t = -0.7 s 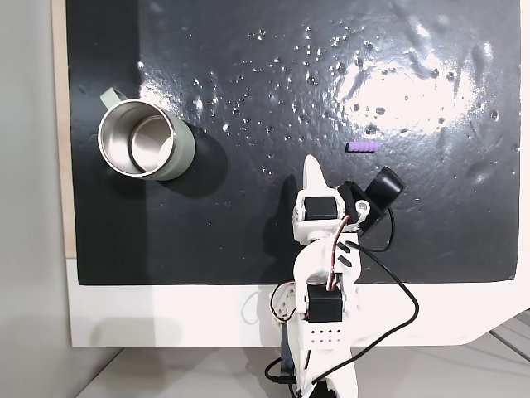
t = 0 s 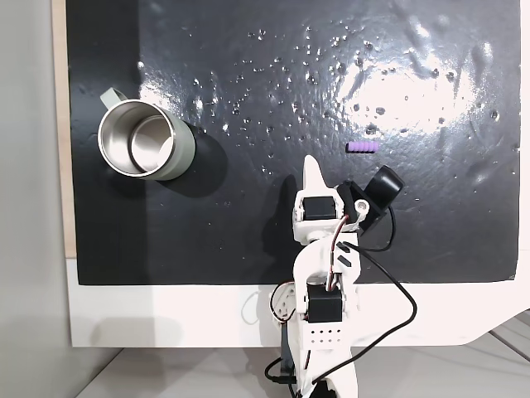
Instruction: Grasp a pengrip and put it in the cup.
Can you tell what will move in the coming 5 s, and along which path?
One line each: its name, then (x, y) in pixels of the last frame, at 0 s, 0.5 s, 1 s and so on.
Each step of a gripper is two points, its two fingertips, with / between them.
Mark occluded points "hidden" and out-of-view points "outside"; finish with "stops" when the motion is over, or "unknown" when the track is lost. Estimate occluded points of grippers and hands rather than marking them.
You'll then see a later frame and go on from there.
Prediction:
purple pen grip: (363, 147) (363, 147) (363, 147) (363, 147) (363, 147) (363, 148) (363, 151) (363, 156) (350, 158) (324, 153) hidden
gripper: (317, 160)/(317, 160) (341, 167)/(341, 167) (378, 171)/(378, 166) (372, 168)/(371, 137) (370, 161)/(368, 132) (373, 158)/(371, 131) (372, 156)/(371, 141) (373, 157)/(373, 156) (377, 155)/(377, 154) (306, 145)/(306, 144) (213, 118)/(212, 117)

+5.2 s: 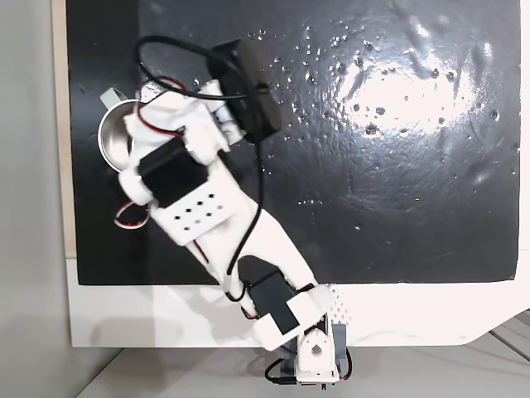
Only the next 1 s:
gripper: (177, 123)/(177, 122) (139, 144)/(138, 143) (139, 143)/(103, 112)

